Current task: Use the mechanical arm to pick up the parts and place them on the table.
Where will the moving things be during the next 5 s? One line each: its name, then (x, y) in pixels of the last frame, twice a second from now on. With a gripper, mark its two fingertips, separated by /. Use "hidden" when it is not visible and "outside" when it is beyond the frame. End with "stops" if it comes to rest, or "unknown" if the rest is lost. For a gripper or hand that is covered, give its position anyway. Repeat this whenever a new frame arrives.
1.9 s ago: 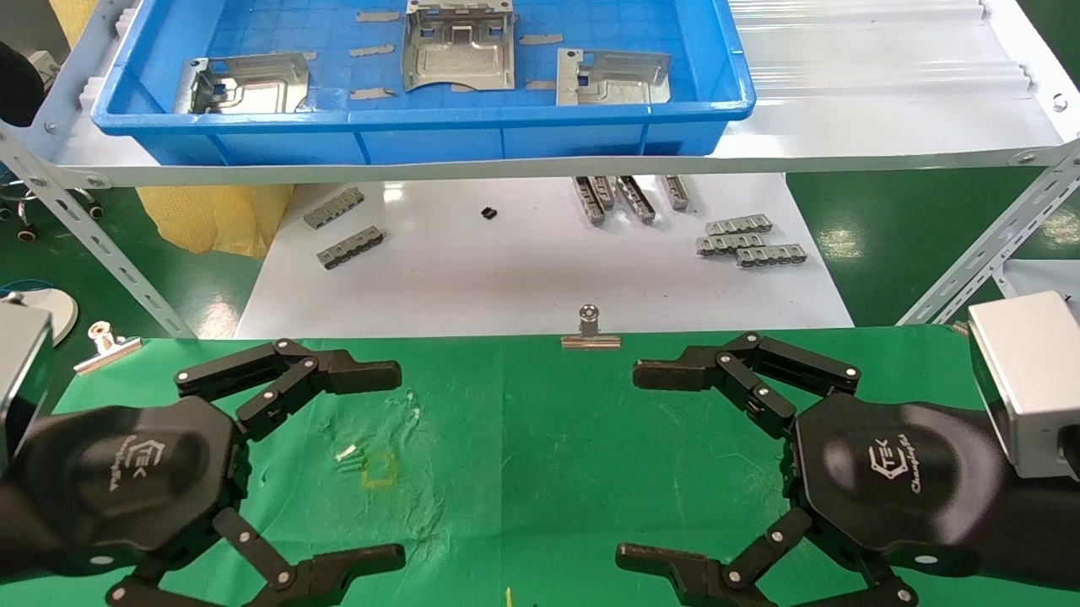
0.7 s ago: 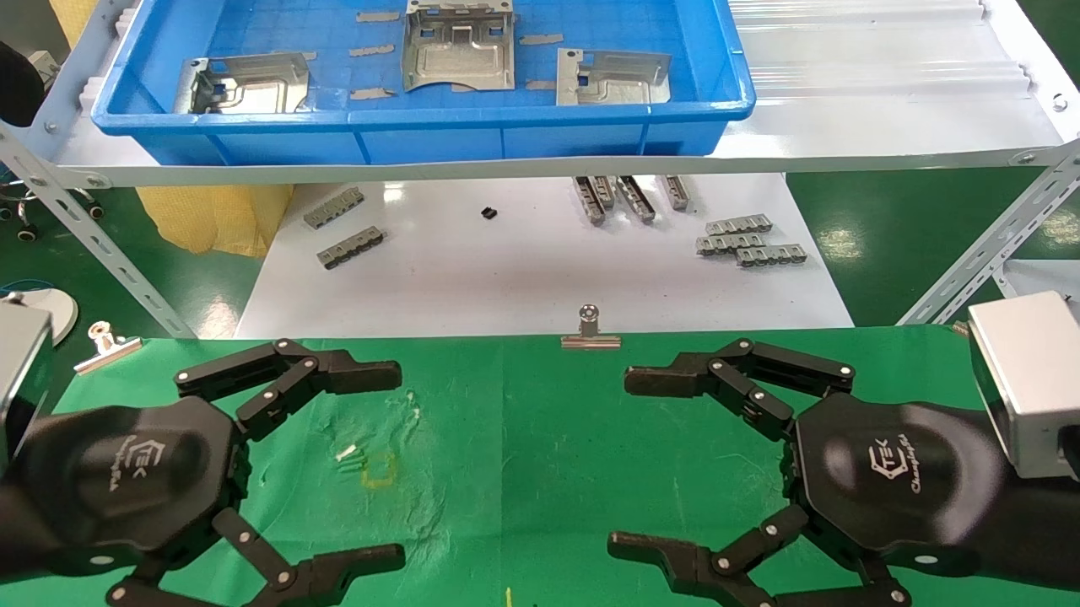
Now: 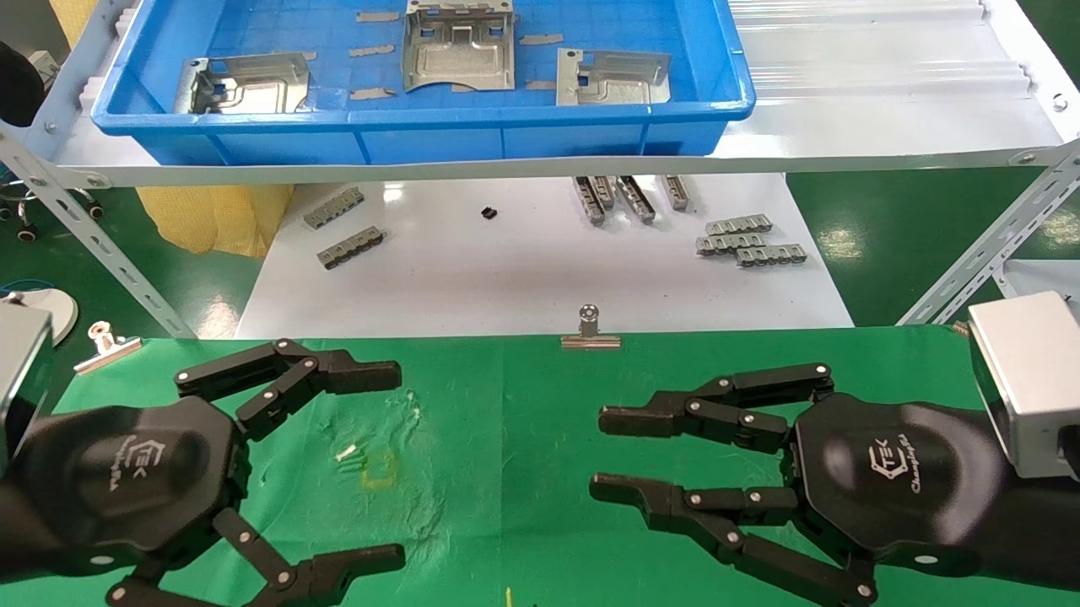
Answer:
square metal bracket with curved cutout: (459, 46) (459, 46) (459, 46) (459, 46) (459, 46) (459, 46) (456, 48) (468, 22) (430, 0) hidden hidden
robot's left gripper: (399, 533)/(395, 383) (390, 472)/(380, 332) (416, 131)/(371, 43) (460, 18)/outside (469, 5)/outside (463, 23)/outside (455, 17)/outside outside outside outside outside
robot's right gripper: (603, 501)/(606, 419) (598, 468)/(599, 447) (598, 462)/(598, 453) (598, 462)/(598, 453) (598, 462)/(598, 453) (598, 467)/(599, 449) (601, 496)/(605, 423) (617, 539)/(622, 392) (629, 559)/(633, 380) stops

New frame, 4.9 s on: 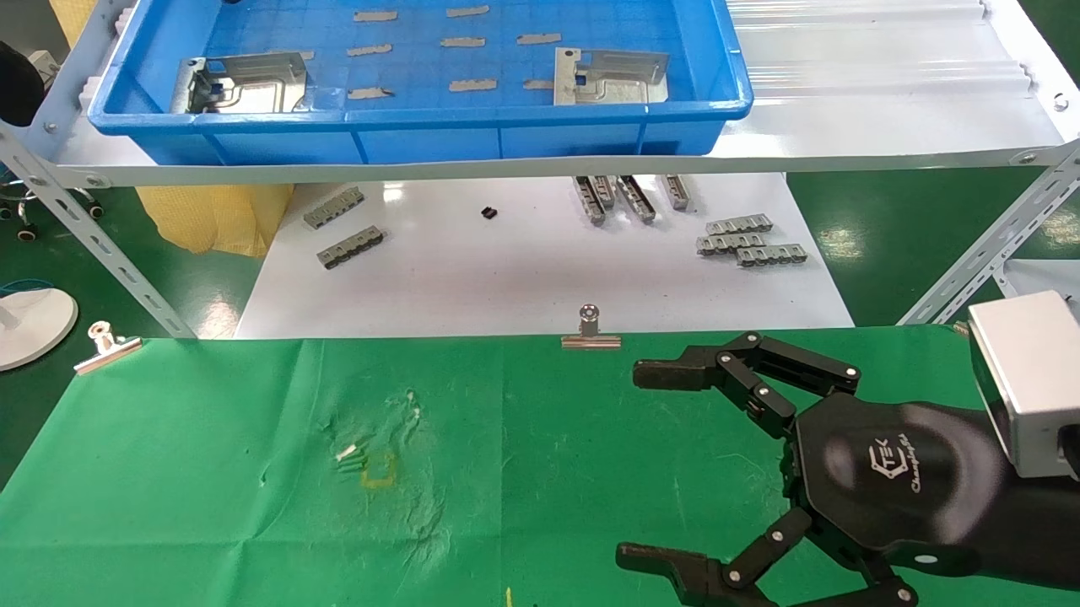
square metal bracket with curved cutout: hidden hidden (299, 283) (324, 405) (340, 420) (355, 435) (368, 447) stops
robot's left gripper: outside outside (316, 246)/(315, 240) (322, 369)/(322, 365) (334, 399)/(334, 395) (338, 409)/(338, 403) (357, 428)/(353, 402) (380, 450)/(369, 390) (383, 463)/(369, 381) (407, 473)/(393, 380) (420, 487)/(407, 379)

